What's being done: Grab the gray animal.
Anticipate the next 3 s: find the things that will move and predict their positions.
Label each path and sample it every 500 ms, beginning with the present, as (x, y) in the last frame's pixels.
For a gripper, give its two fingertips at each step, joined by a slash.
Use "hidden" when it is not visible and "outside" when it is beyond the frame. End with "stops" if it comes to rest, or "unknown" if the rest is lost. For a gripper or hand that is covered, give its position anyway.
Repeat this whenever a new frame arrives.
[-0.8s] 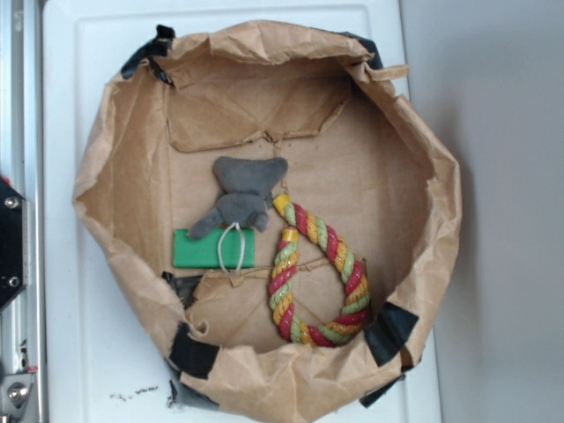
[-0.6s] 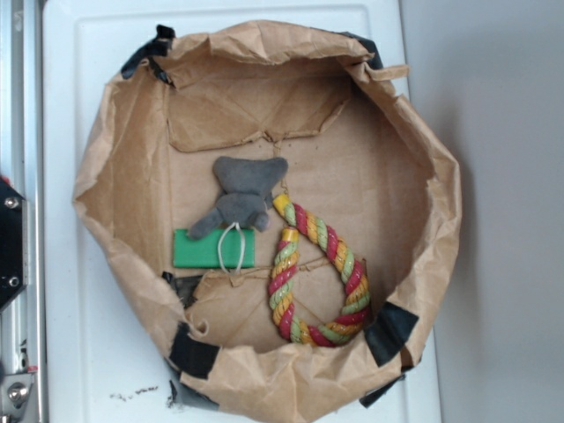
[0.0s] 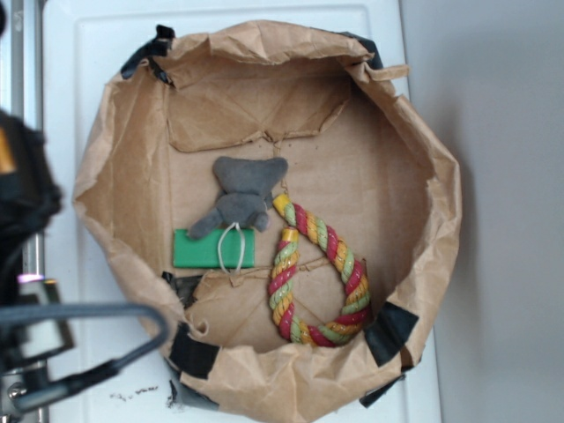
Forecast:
black robot gripper: outside (142, 181)/(137, 278) (189, 181)/(183, 282) (212, 177)/(205, 270) (235, 172)/(226, 259) (258, 168)/(248, 247) (257, 181)/(252, 231)

